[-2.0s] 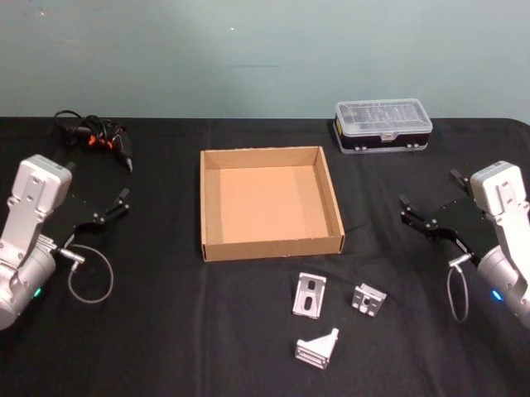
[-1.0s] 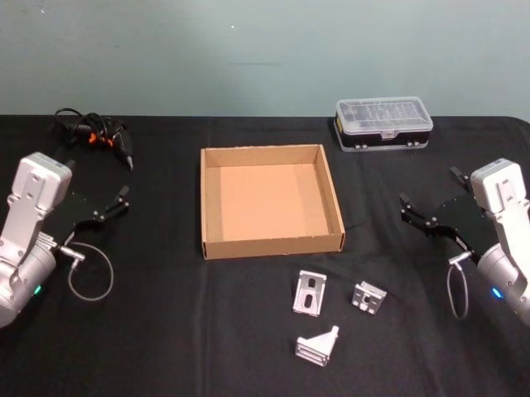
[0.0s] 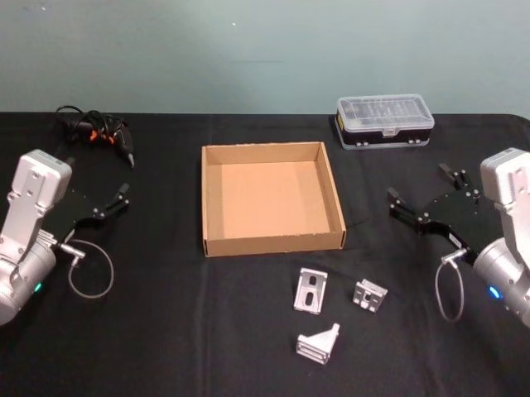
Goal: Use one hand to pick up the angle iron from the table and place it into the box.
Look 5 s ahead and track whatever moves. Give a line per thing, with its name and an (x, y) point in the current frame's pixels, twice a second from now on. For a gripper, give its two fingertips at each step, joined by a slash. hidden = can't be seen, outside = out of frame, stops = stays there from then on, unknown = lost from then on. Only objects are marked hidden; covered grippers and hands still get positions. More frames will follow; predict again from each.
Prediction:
small silver angle bracket: (369, 298) (369, 298) (369, 298) (369, 298) (369, 298) (369, 298) (368, 294) (367, 294) (352, 250) (334, 196) (322, 186)
robot's right gripper: (393, 195)/(441, 171) (376, 243)/(419, 214) (367, 312)/(404, 275) (352, 314)/(387, 276) (344, 312)/(379, 275) (346, 310)/(378, 276) (355, 301)/(369, 285) (363, 295)/(366, 291) (355, 270)/(359, 266) (330, 194)/(334, 190) (323, 162)/(326, 158)

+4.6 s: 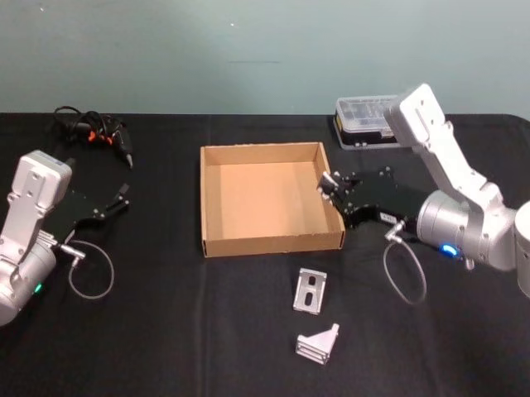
small silver angle bracket: (330, 185) (320, 187) (309, 188) (298, 189) (297, 197) stops
robot's right gripper: (328, 187)/(331, 183) (317, 159)/(321, 155) (294, 181)/(298, 178) (291, 185)/(295, 183) (288, 187)/(297, 180) (280, 193)/(304, 173) (276, 197)/(309, 170) (268, 196)/(301, 168) (271, 241)/(304, 208) (298, 297)/(327, 263) (300, 299)/(330, 264)

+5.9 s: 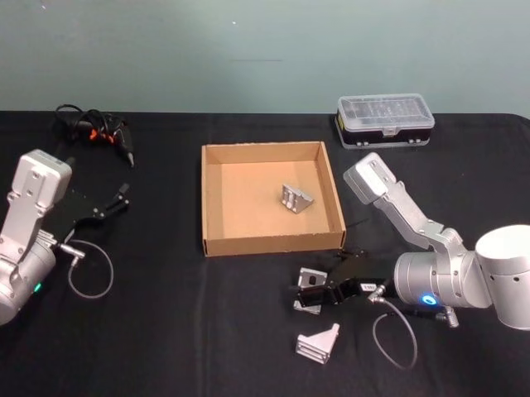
slotted silver angle bracket: (310, 293) (310, 293) (309, 293) (304, 291) (296, 270) (284, 235) (272, 200) (262, 200) (260, 208) (263, 213) (263, 213)
robot's right gripper: (295, 294)/(325, 262) (298, 291)/(321, 266) (307, 283)/(316, 274) (311, 280)/(314, 277) (302, 251)/(306, 248) (285, 203)/(288, 200) (275, 191)/(279, 188) (266, 191)/(269, 188) (265, 197)/(268, 194) (263, 198)/(269, 192) (254, 205)/(275, 186)

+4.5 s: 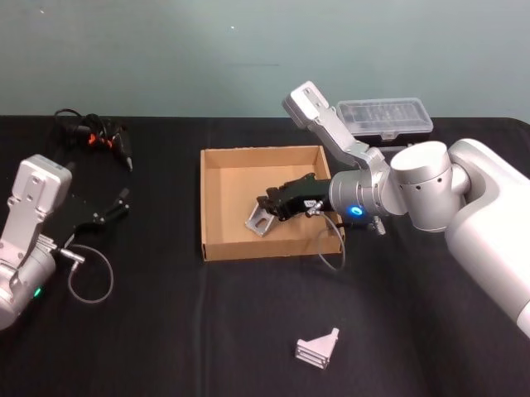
robot's right gripper: (263, 198)/(269, 192) (254, 205)/(275, 186) (250, 208)/(280, 180) (251, 206)/(282, 175) (282, 252)/(312, 217) (311, 327)/(335, 281) (310, 356)/(331, 309) (312, 363)/(332, 315) (314, 368)/(335, 321) stops

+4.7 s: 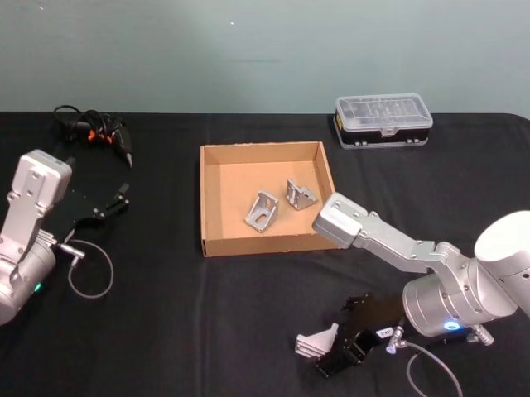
triangular silver angle bracket: (317, 347) (316, 347) (316, 346) (309, 307) (299, 242) (286, 187) (270, 160) (262, 158) (263, 166) (262, 173) (262, 176)
robot's right gripper: (314, 366)/(335, 319) (315, 361)/(331, 325) (318, 355)/(329, 330) (307, 323)/(320, 298) (292, 238)/(308, 217) (285, 187)/(303, 170) (265, 161)/(283, 145) (255, 167)/(273, 152) (259, 174)/(276, 160) (255, 177)/(280, 156) (251, 177)/(284, 150)

